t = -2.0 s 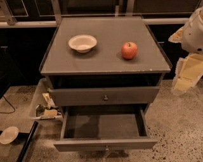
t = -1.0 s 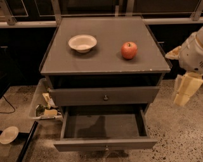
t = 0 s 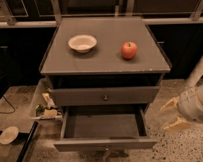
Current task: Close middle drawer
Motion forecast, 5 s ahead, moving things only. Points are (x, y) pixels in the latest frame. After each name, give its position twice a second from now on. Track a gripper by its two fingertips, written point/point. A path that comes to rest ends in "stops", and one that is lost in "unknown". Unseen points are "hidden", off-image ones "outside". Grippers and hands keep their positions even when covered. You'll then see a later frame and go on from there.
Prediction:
robot gripper: (160, 110)/(163, 129) (159, 119)/(161, 133) (157, 127)/(159, 136) (154, 135)/(156, 140) (149, 143)/(150, 146) (146, 146)/(147, 149) (140, 147)/(141, 151) (133, 145)/(134, 149) (128, 144)/(129, 147) stops

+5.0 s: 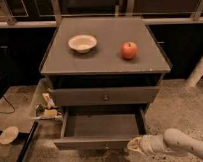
gray drawer with metal knob: (105, 127) (105, 127) (105, 127) (105, 118) (104, 113) (104, 111) (104, 111) (104, 110) (104, 108) stops
robot gripper: (127, 145)/(128, 148) (128, 144)/(128, 152) (128, 143)/(128, 156) (126, 132)/(127, 158) (125, 128)/(124, 143) (124, 127)/(124, 133) (124, 123)/(124, 137) (125, 117)/(126, 141) (124, 114)/(126, 139) (124, 115)/(126, 145) (128, 118)/(133, 153)

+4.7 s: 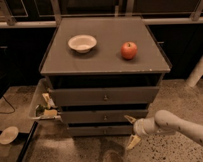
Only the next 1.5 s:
robot gripper: (124, 116)/(128, 149) (130, 119)/(135, 154) (137, 119)/(142, 157) (142, 119)/(146, 157)

